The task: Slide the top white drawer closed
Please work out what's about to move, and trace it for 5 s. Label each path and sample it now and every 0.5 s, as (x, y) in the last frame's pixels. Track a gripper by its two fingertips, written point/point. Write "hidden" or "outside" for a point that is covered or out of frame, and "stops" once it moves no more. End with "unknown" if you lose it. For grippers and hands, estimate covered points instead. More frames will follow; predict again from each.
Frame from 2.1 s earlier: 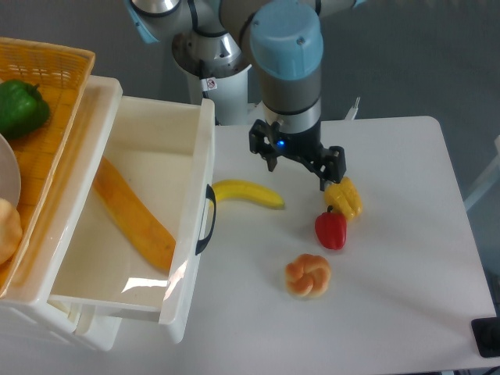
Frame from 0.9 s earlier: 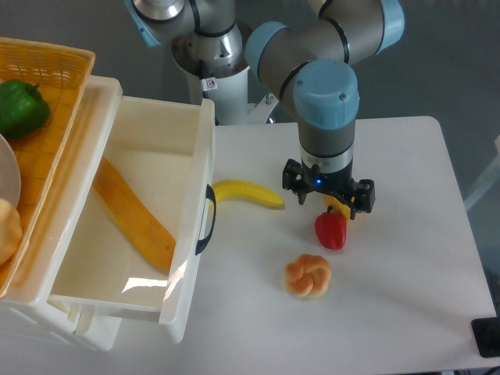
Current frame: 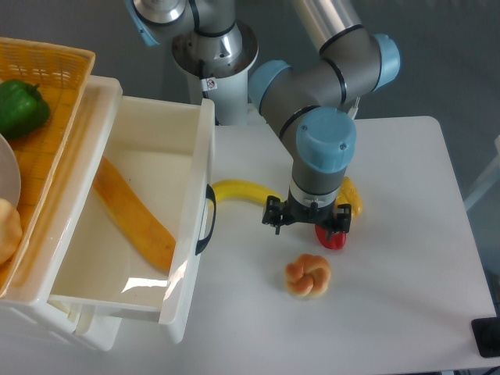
white drawer with black handle: (131, 216) (131, 216) (131, 216) (131, 216) (126, 216) (121, 216) (116, 216) (103, 216) (90, 215) (79, 215) (69, 214)
long orange baguette: (131, 213) (131, 213) (131, 213) (131, 213) (127, 213) (123, 213) (119, 213) (105, 212) (91, 211) (81, 211) (70, 210)
gripper: (325, 236)/(279, 231) (302, 247)/(258, 240) (285, 245)/(241, 238) (275, 247)/(231, 239) (270, 248)/(226, 239) (267, 243)/(222, 234) (259, 244)/(214, 234) (248, 246)/(203, 235) (235, 246)/(190, 233) (224, 249)/(178, 235) (216, 249)/(171, 234)

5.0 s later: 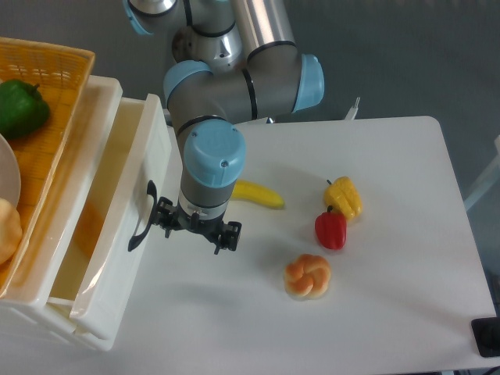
white drawer with black handle: (69, 214) (62, 213) (56, 213) (54, 213) (52, 213) stops
long orange baguette: (70, 210) (63, 210) (57, 209) (55, 209) (54, 209) hidden hidden hidden hidden hidden hidden
gripper: (216, 249)/(171, 234) (208, 249)/(163, 234) (201, 249)/(156, 233) (199, 249)/(153, 233) (198, 248)/(152, 232) (196, 248)/(151, 232) (193, 249)/(148, 232) (191, 249)/(146, 232) (193, 248)/(147, 231) (213, 250)/(167, 235) (262, 248)/(213, 237)

